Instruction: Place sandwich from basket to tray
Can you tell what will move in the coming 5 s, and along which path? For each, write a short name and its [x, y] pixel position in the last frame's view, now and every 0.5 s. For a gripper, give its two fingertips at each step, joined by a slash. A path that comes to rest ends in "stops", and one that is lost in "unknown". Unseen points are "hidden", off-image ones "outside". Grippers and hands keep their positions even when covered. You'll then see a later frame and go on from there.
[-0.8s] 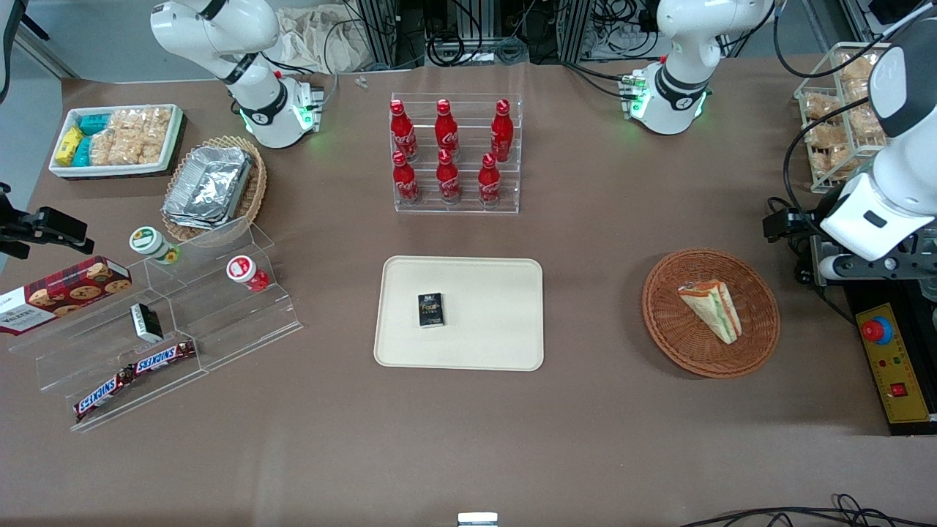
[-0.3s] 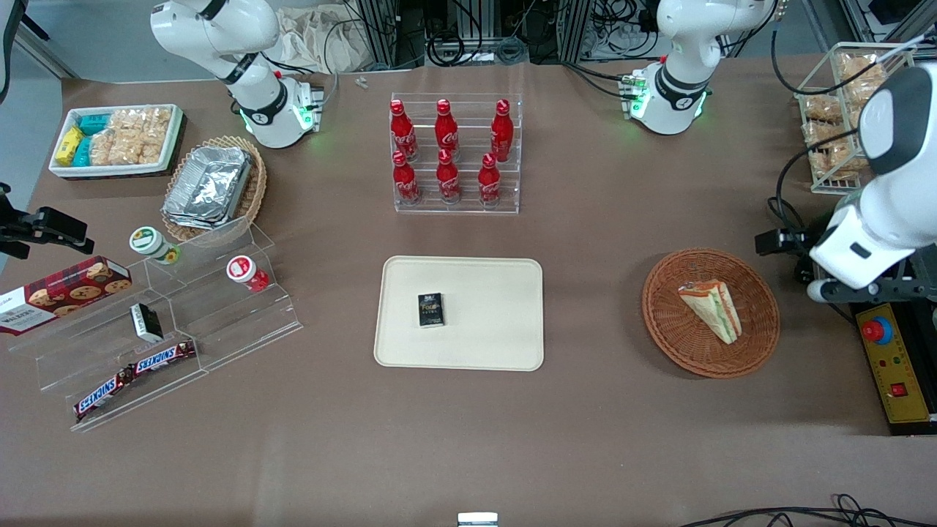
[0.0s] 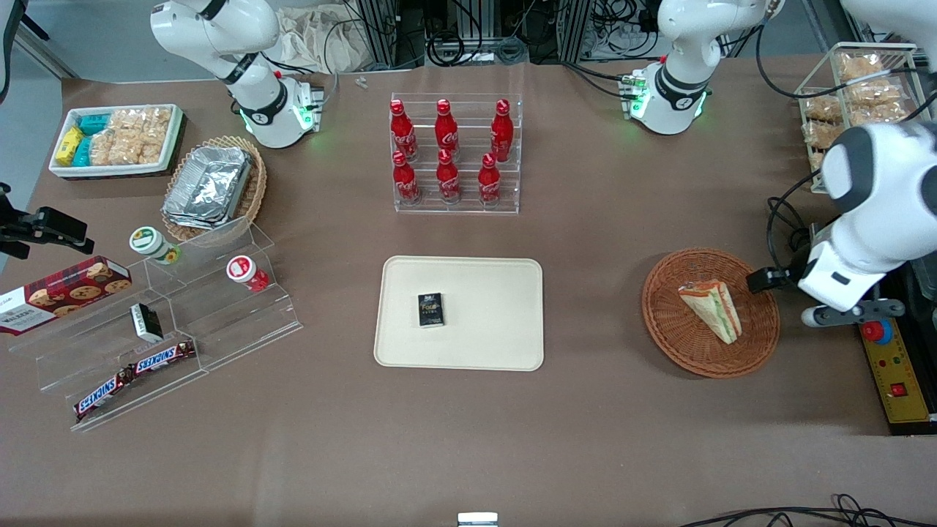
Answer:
wrapped triangular sandwich: [713, 309] [713, 309] [713, 309] [713, 309] [718, 307] [712, 302] [635, 292] [556, 303] [531, 324] [525, 329] [524, 329]
gripper: [753, 294]/[800, 288] [726, 304]/[759, 284] [711, 312]/[740, 288] [699, 309]/[727, 286] [713, 305]/[722, 299] [729, 294]/[737, 290] [629, 263]/[637, 262] [531, 273]/[538, 272] [526, 299]/[533, 299] [515, 306]/[523, 306] [507, 297]/[543, 298]

